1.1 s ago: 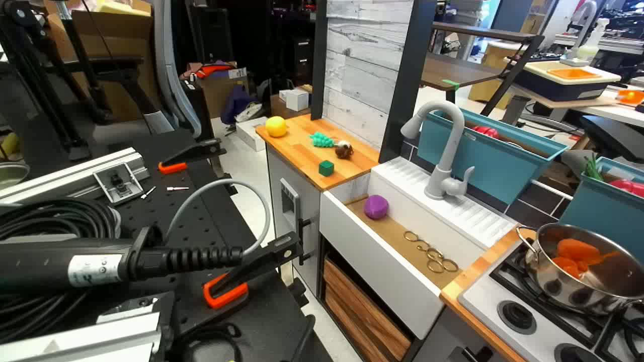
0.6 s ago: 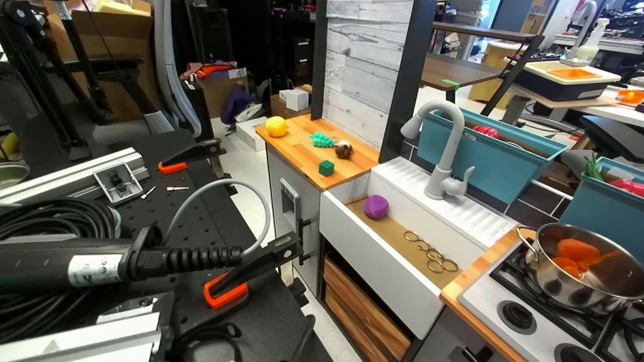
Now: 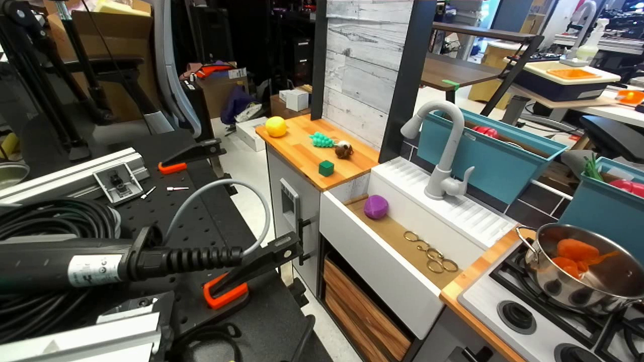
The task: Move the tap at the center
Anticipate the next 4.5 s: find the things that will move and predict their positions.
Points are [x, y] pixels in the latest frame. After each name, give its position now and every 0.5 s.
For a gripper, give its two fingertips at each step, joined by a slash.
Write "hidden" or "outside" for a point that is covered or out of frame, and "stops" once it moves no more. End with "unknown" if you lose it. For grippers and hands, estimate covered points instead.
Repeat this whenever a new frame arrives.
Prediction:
gripper: outside [313, 32]/[270, 25] [364, 127]/[339, 108] [391, 140]/[376, 122] [415, 136]/[403, 117] [423, 138]/[415, 121] [419, 134]/[416, 126] [426, 152]/[421, 145] [438, 160]/[428, 153] [438, 161]/[425, 152]

